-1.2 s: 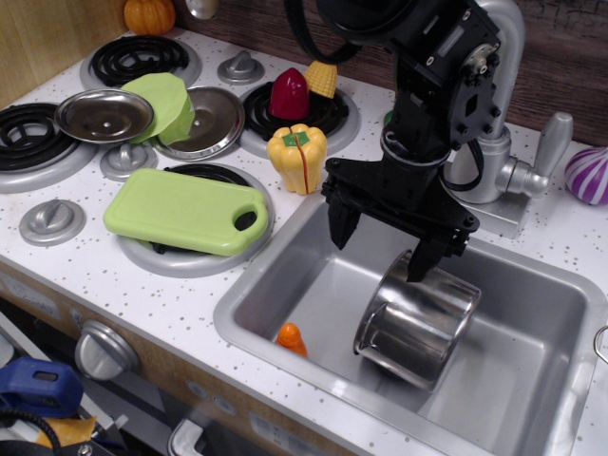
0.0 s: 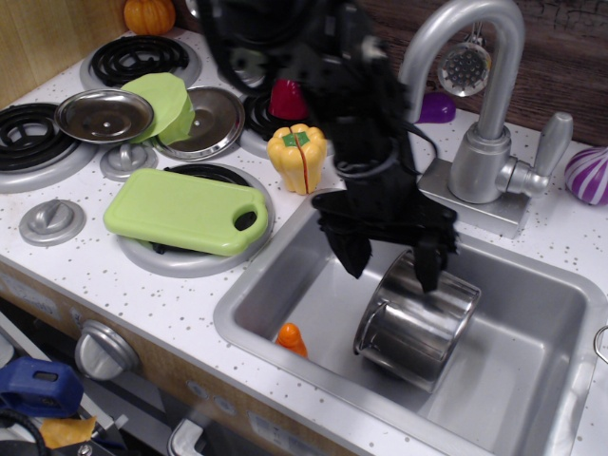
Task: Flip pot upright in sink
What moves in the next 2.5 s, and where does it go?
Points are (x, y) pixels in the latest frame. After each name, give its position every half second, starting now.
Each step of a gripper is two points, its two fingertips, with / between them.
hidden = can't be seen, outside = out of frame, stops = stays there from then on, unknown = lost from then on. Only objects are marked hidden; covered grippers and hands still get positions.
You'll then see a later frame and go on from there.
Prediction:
steel pot: (417, 321) (417, 321) (432, 329) (450, 340) (415, 333) (393, 326)
black robot gripper: (356, 276)/(428, 291) (369, 277)/(440, 281) (392, 294)/(473, 297) (423, 317)/(501, 319) (435, 323)/(469, 328) (440, 333)/(460, 341)

